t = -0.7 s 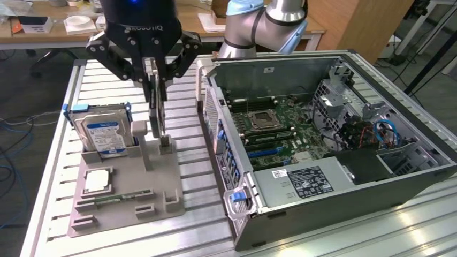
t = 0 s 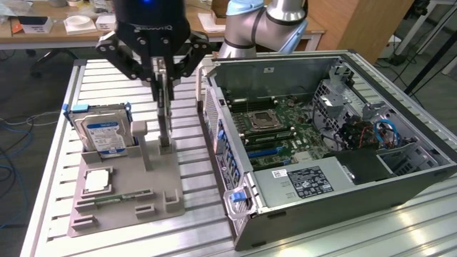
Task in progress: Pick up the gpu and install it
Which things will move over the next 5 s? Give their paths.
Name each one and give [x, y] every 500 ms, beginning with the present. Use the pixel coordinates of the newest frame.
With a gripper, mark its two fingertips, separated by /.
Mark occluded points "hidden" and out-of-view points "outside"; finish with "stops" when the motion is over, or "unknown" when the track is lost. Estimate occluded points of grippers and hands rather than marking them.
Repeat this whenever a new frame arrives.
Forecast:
graphics card: [165, 98] [180, 96] [195, 94] [211, 93] [229, 91] [243, 89] [257, 88] [269, 87] [281, 85] [291, 84] [301, 83]
gripper: [171, 97]/[159, 97] [185, 96]/[174, 96] [200, 94]/[189, 95] [214, 93]/[203, 93] [228, 92]/[217, 92] [241, 90]/[231, 91] [254, 89]/[244, 90] [266, 88]/[257, 88] [278, 87]/[269, 87] [290, 86]/[281, 86] [301, 85]/[293, 85]

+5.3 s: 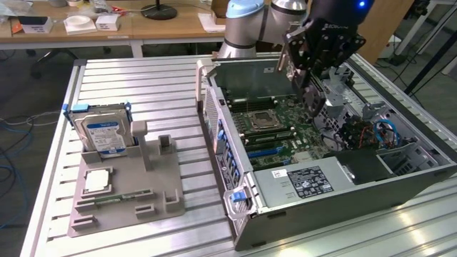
graphics card: [306, 83] [310, 78] [311, 72] [311, 69] [311, 66] [311, 64] [311, 63] stops
gripper: [308, 84]/[299, 84] [313, 81]/[305, 82] [314, 76]/[306, 77] [314, 72]/[307, 72] [314, 68]/[307, 68] [314, 64]/[307, 64] stops

